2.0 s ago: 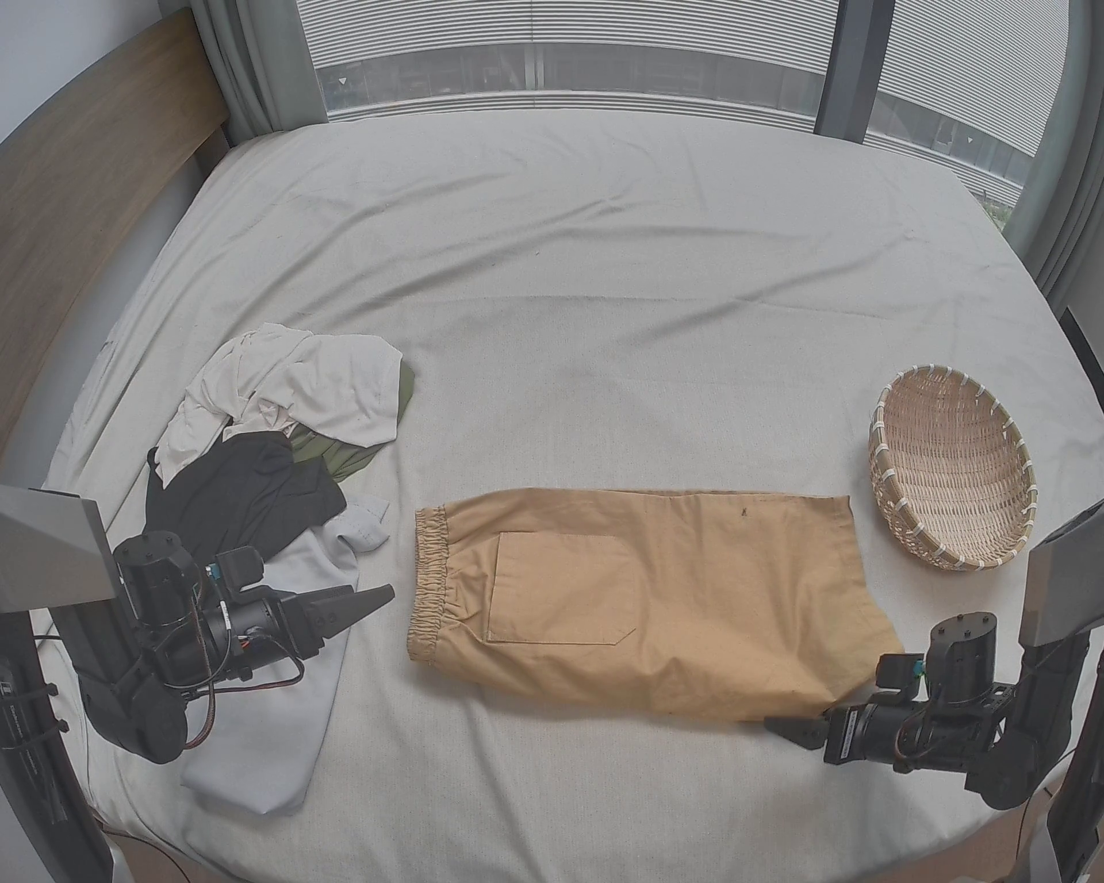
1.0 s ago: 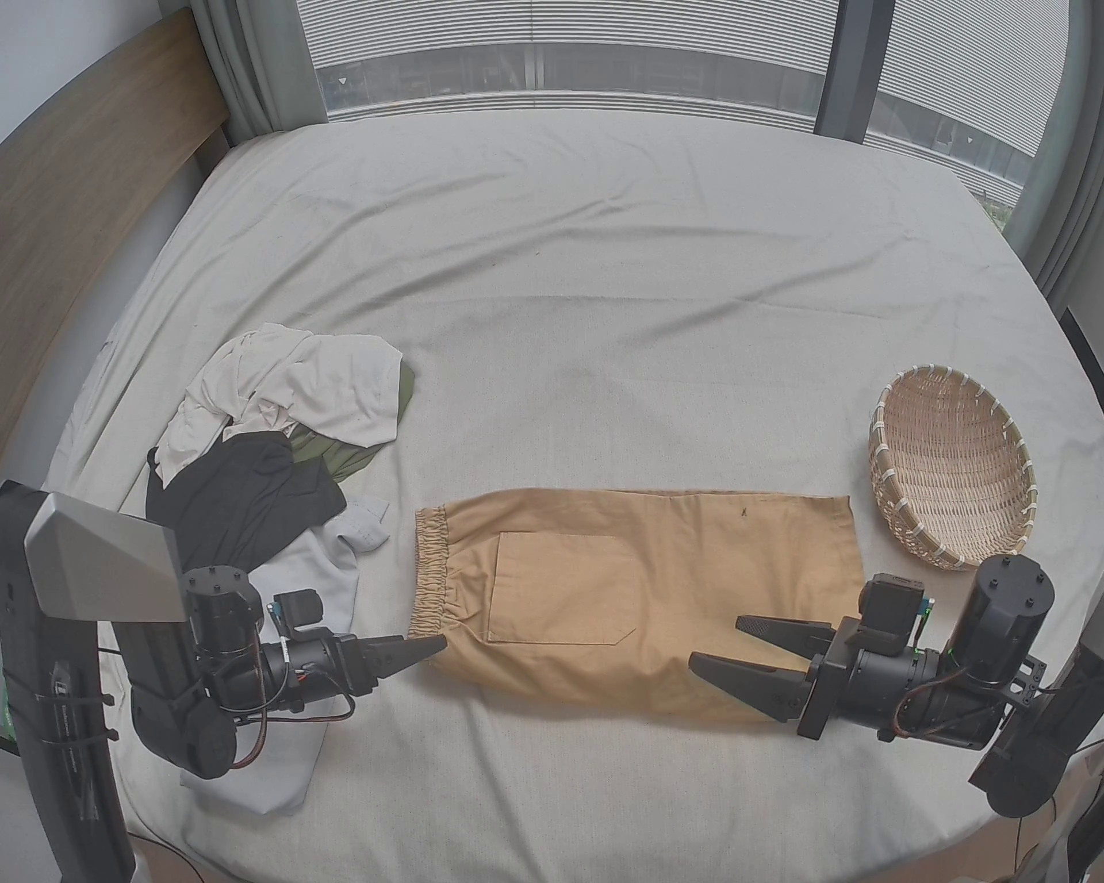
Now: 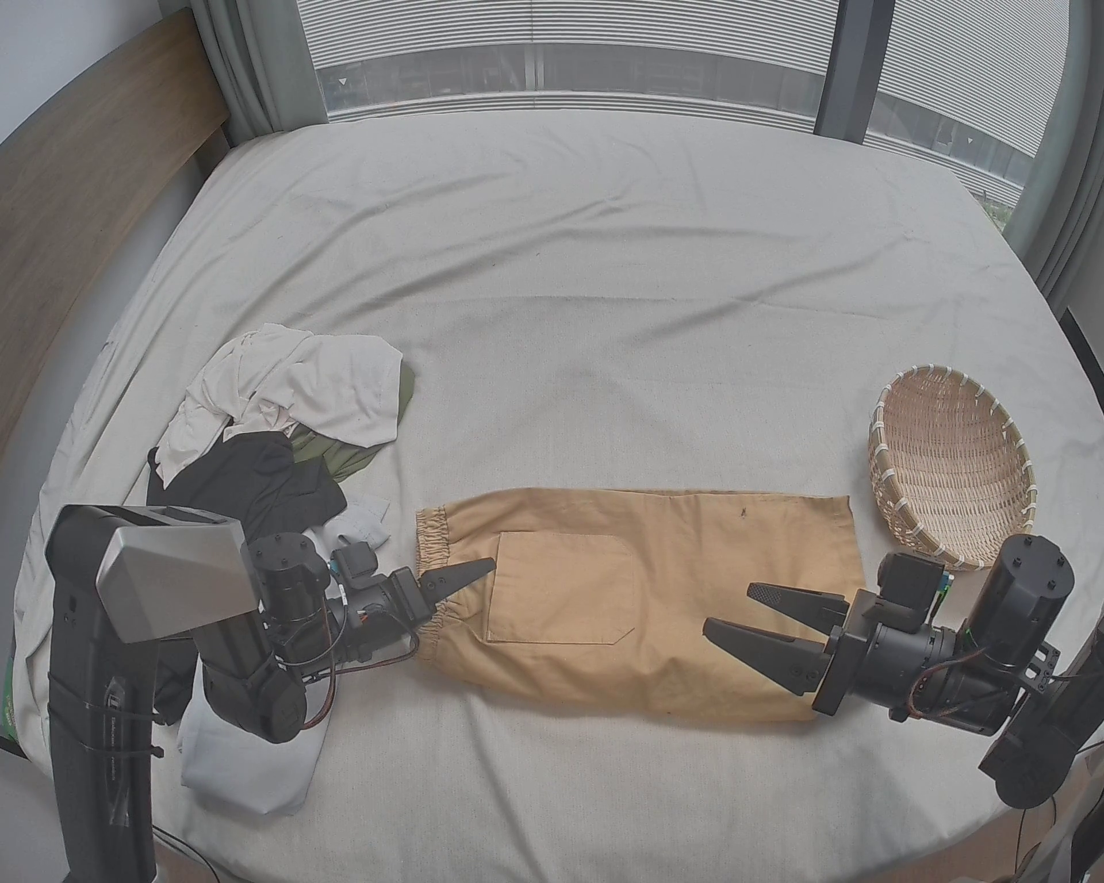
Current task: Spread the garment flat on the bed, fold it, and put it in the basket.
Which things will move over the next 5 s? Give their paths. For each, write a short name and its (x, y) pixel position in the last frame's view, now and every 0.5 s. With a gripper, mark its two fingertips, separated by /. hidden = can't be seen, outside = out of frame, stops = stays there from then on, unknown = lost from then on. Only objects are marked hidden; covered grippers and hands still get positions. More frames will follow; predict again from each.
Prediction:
tan shorts: (656, 602) (634, 614) (612, 625) (585, 636) (556, 645) (528, 655) (552, 651) (588, 643) (612, 642) (629, 644) (637, 650)
robot's left gripper: (456, 586)/(488, 562) (466, 591)/(471, 587) (424, 628)/(430, 624) (364, 644)/(369, 640) (304, 641)/(307, 636) (313, 627)/(317, 624) (399, 619)/(404, 618) (494, 575)/(500, 573) (581, 558)/(587, 556) (648, 574)/(655, 572) (662, 591)/(669, 589)
robot's right gripper: (711, 620)/(754, 584) (711, 623)/(754, 587) (707, 634)/(751, 598) (708, 635)/(752, 601) (710, 633)/(754, 600) (712, 630)/(755, 599) (714, 626)/(758, 596) (718, 620)/(760, 591) (729, 579)/(770, 556) (733, 568)/(773, 547) (735, 566)/(774, 544)

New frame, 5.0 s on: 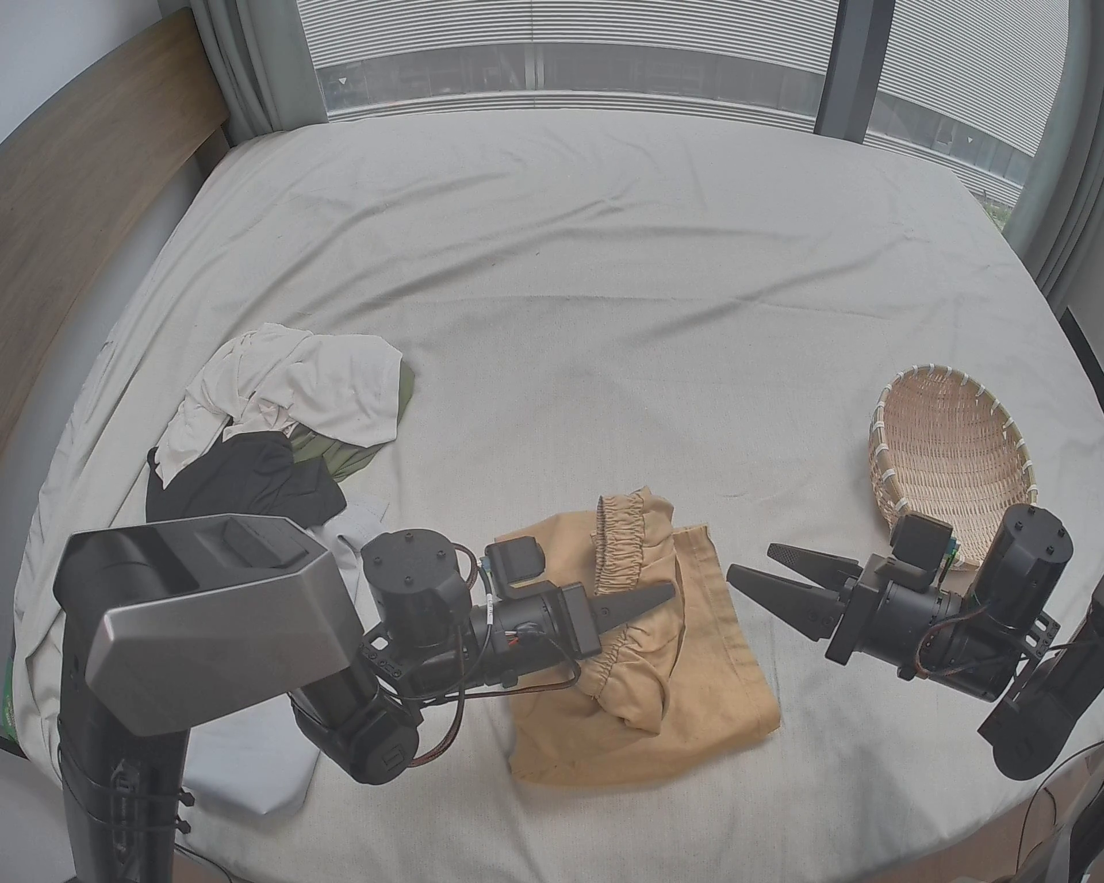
robot's left gripper: (662, 591)/(669, 589) (642, 588)/(689, 577) (620, 582)/(670, 577) (482, 561)/(536, 583) (367, 548)/(419, 577) (352, 580)/(408, 633) (357, 597)/(411, 649) stops
robot's right gripper: (735, 566)/(774, 544) (736, 568)/(775, 546) (736, 570)/(775, 547) (745, 567)/(785, 547) (764, 590)/(804, 573) (764, 668)/(808, 651) (748, 719)/(797, 700) (738, 726)/(788, 710) (717, 722)/(767, 707) (686, 720)/(737, 702) (690, 715)/(731, 700)

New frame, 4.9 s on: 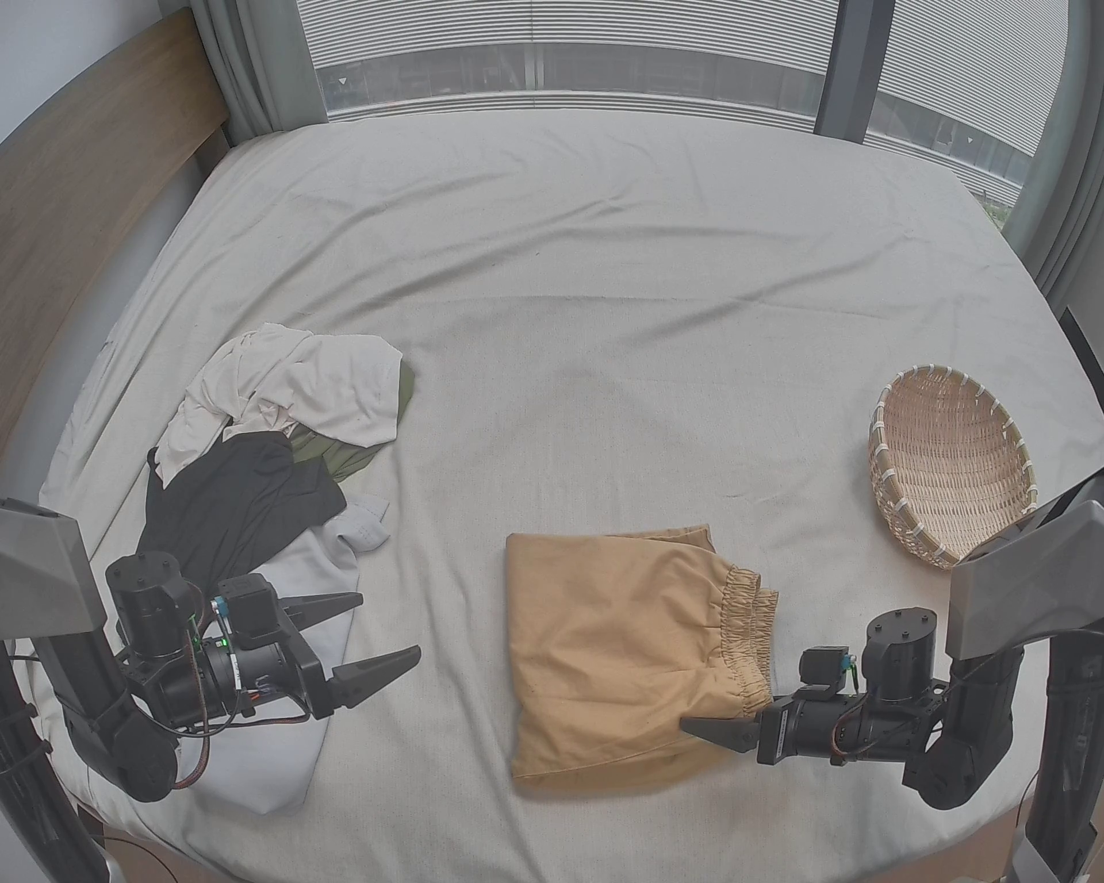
tan shorts: (637, 659) (635, 658) (634, 654) (636, 634) (649, 602) (670, 547) (770, 462) (862, 391) (898, 386) (920, 397) (927, 420)
robot's left gripper: (360, 597)/(415, 651) (361, 598)/(415, 652) (360, 598)/(415, 653) (356, 581)/(414, 648) stops
robot's right gripper: (684, 718)/(734, 700) (708, 709)/(716, 706) (707, 695)/(715, 691) (701, 647)/(708, 641) (711, 601)/(717, 594) (751, 508)/(756, 502) (846, 422)/(853, 418) (931, 348)/(938, 347) (977, 351)/(985, 351) (989, 380)/(999, 380) (987, 378)/(1037, 376)

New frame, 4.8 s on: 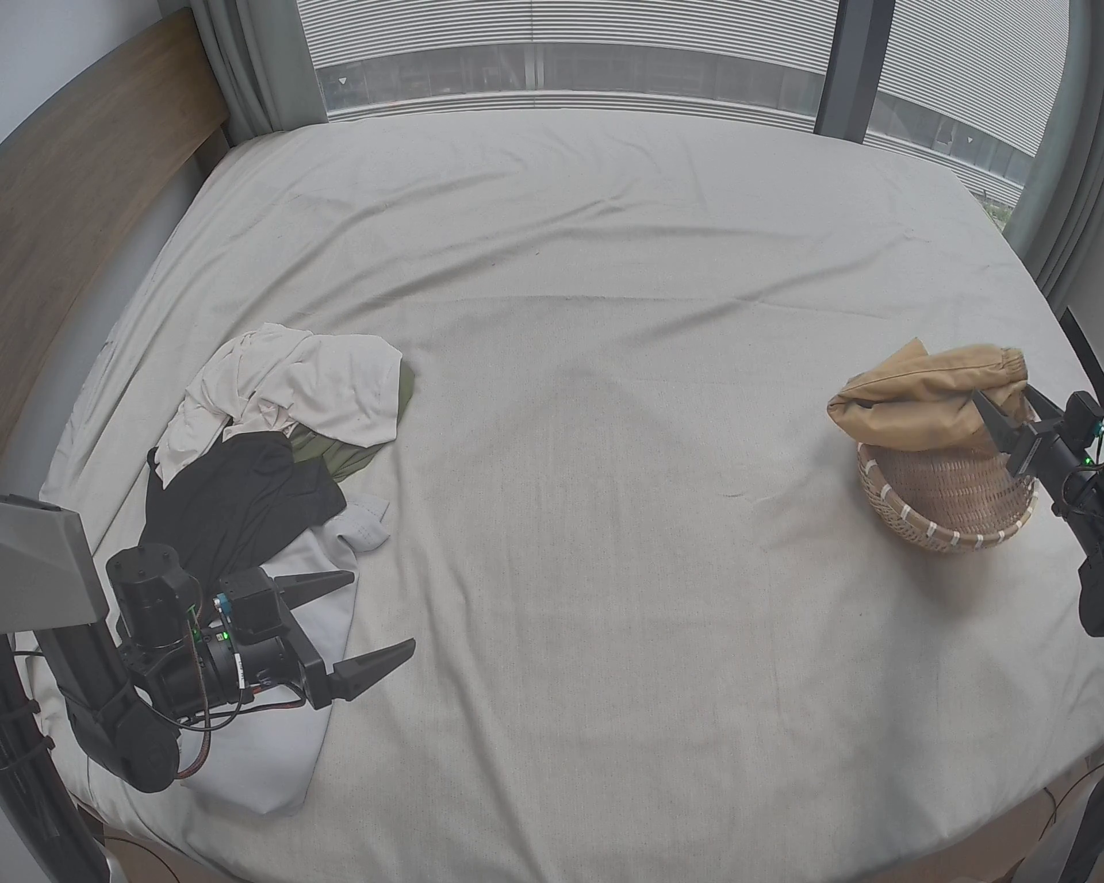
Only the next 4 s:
tan shorts: (933, 404) (919, 444) (927, 453) stops
robot's left gripper: (352, 576)/(410, 643) (353, 576)/(411, 643) (361, 593)/(418, 662) (316, 580)/(373, 653) (263, 633)/(318, 713) (182, 713)/(240, 802) (153, 766)/(216, 849) (77, 741)/(152, 804) (54, 741)/(133, 788)
robot's right gripper: (980, 386)/(1029, 384) (959, 389)/(1009, 383) (834, 495)/(888, 456) (803, 606)/(857, 536) (865, 633)/(911, 551) (946, 689)/(988, 614) (1002, 758)/(1052, 699) (1041, 735)/(1098, 696) (1042, 736)/(1099, 696)

